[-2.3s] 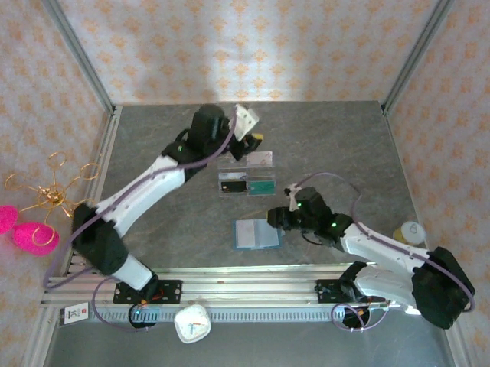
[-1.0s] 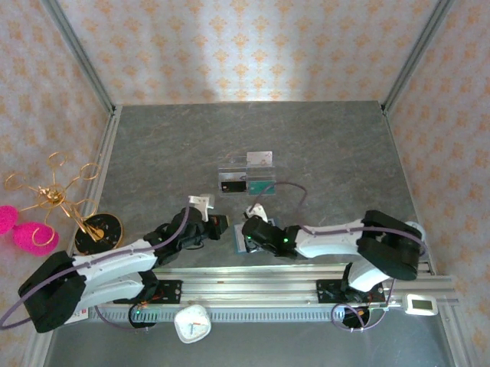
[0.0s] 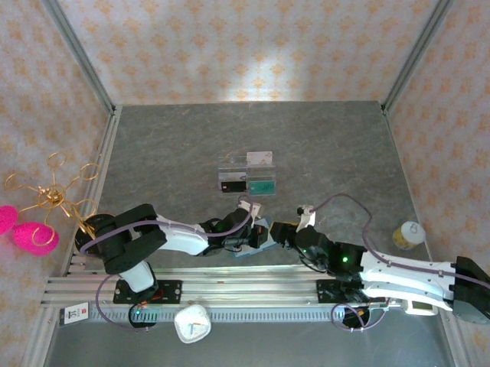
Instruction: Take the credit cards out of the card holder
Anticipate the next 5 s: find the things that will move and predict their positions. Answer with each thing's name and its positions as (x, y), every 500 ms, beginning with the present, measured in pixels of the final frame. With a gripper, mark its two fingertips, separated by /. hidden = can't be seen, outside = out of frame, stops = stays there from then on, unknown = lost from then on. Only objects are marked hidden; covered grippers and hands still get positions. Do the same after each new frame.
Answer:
pale pink credit card: hidden (242, 239) (241, 232) (242, 232) (242, 232) (244, 232) (249, 231) (252, 230) (261, 222) (265, 209) (256, 192)
robot's left gripper: (269, 232)/(269, 232) (235, 239)/(235, 239) (234, 229)/(234, 229) (236, 227)/(236, 227) (236, 228)/(236, 228) (236, 228)/(236, 228) (242, 226)/(242, 226) (242, 229)/(242, 229) (242, 230)/(242, 230) (237, 194)/(243, 195) (237, 189)/(240, 190)
robot's right gripper: (273, 223)/(282, 224) (252, 231)/(257, 230) (259, 234)/(264, 234) (248, 228)/(252, 228) (248, 228)/(252, 228) (253, 227)/(253, 227) (257, 227)/(257, 227) (256, 229)/(259, 230) (260, 225)/(260, 225) (274, 198)/(274, 198) (263, 183)/(263, 183)

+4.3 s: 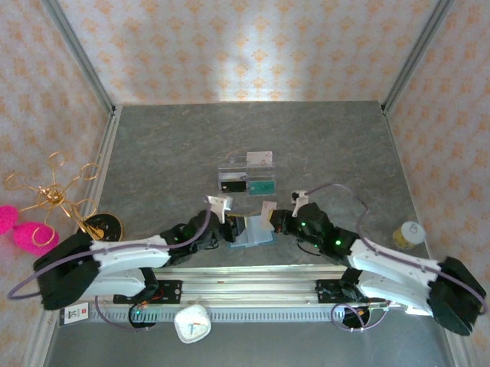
pale pink credit card: (268, 216) (260, 199) (251, 182) (243, 183) (255, 170) (261, 156) (261, 155) (260, 158) stops
robot's left gripper: (242, 217)/(245, 218) (236, 187)/(240, 189) (237, 188)/(239, 189) (236, 187)/(236, 187) (248, 161)/(248, 161) (260, 158)/(260, 158) (260, 153)/(260, 153) (260, 153)/(260, 153) (260, 153)/(260, 153) (258, 150)/(259, 153) (260, 131)/(263, 136)
robot's right gripper: (271, 214)/(271, 214) (269, 188)/(269, 188) (254, 180)/(254, 180) (247, 183)/(248, 183) (289, 185)/(292, 185) (291, 191)/(295, 192) (319, 170)/(323, 172) (317, 169)/(321, 171) (316, 169)/(320, 171) (315, 168)/(319, 171) (288, 180)/(296, 182)

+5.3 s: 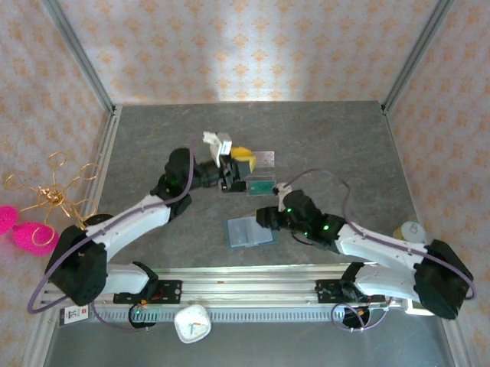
robot's left gripper: (251, 152)/(255, 158) (210, 186)/(215, 186) (208, 195)/(213, 194) (219, 211)/(219, 211) (237, 226)/(237, 226) (259, 232)/(259, 232) (232, 229)/(232, 229) (235, 226)/(235, 226) (233, 227)/(233, 227) (233, 232)/(233, 232) (234, 232)/(234, 232)
robot's right gripper: (257, 212)/(267, 210) (235, 230)/(245, 225) (235, 233)/(241, 229) (243, 228)/(243, 228) (242, 226)/(249, 225) (265, 218)/(272, 219) (247, 225)/(250, 224) (260, 235)/(263, 235) (245, 227)/(250, 227) (245, 230)/(249, 230) (247, 229)/(247, 229)

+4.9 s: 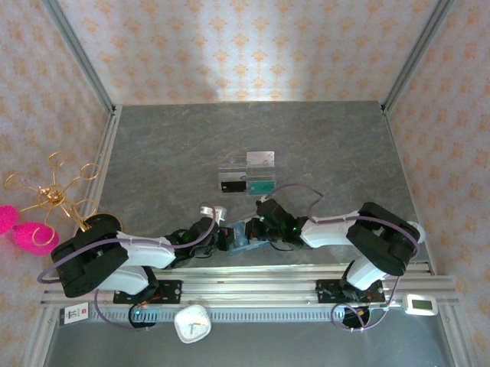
blue credit card: (239, 236) (247, 235) (248, 235) (251, 233) (265, 210) (260, 188) (253, 179) (249, 179) (243, 178) (247, 177) (253, 177)
robot's left gripper: (234, 232)/(234, 232) (231, 233)/(231, 233) (242, 232)/(242, 232) (244, 232)/(244, 232) (243, 216)/(247, 216) (244, 183)/(246, 184) (242, 183)/(243, 185) (233, 180)/(234, 181) (233, 182)/(234, 183) (231, 181)/(231, 181) (236, 175)/(236, 175)
robot's right gripper: (246, 229)/(246, 229) (255, 230)/(255, 230) (255, 230)/(255, 230) (251, 231)/(254, 231) (270, 207)/(270, 207) (264, 181)/(264, 181) (256, 177)/(256, 177) (252, 176)/(252, 176) (245, 176)/(245, 176) (242, 176)/(242, 176) (289, 169)/(296, 172)

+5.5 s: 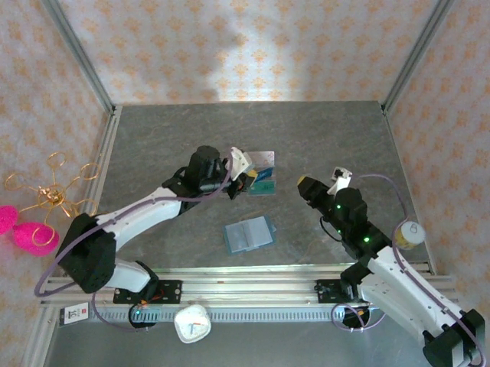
blue credit card: (259, 176) (261, 167) (262, 167) (261, 166) (261, 167) (262, 167) (263, 167) (263, 167) (263, 167) hidden hidden
robot's left gripper: (256, 175)/(256, 175) (261, 165)/(261, 165) (262, 166)/(262, 166) (261, 163)/(261, 163) (261, 165)/(261, 165) (259, 162)/(261, 165) (255, 146)/(258, 150) (232, 161)/(238, 164) (225, 160)/(231, 162) stops
robot's right gripper: (302, 178)/(308, 181) (313, 172)/(319, 176) (313, 169)/(320, 173) (312, 168)/(319, 173) (312, 166)/(319, 171) (309, 166)/(318, 171) (282, 175)/(292, 177) (251, 177)/(261, 178) (246, 172)/(256, 173) (245, 165)/(255, 166) (245, 165)/(255, 166)

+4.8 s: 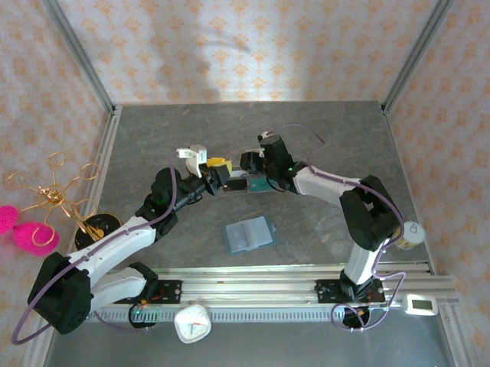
robot's left gripper: (224, 160)/(230, 162) (218, 173)/(224, 175) (209, 187)/(214, 187) (214, 194)/(218, 194) (232, 227)/(232, 227) (259, 233)/(259, 233) (238, 231)/(238, 231) (222, 231)/(222, 231) (229, 215)/(229, 215) (233, 231)/(233, 231) (231, 236)/(231, 236)
robot's right gripper: (243, 160)/(253, 161) (240, 201)/(248, 199) (230, 238)/(239, 232) (236, 236)/(236, 236) (240, 231)/(240, 231) (257, 222)/(265, 222) (255, 227)/(261, 226) (254, 231)/(258, 230) (257, 229)/(262, 229) (241, 230)/(245, 231) (243, 231)/(247, 231)

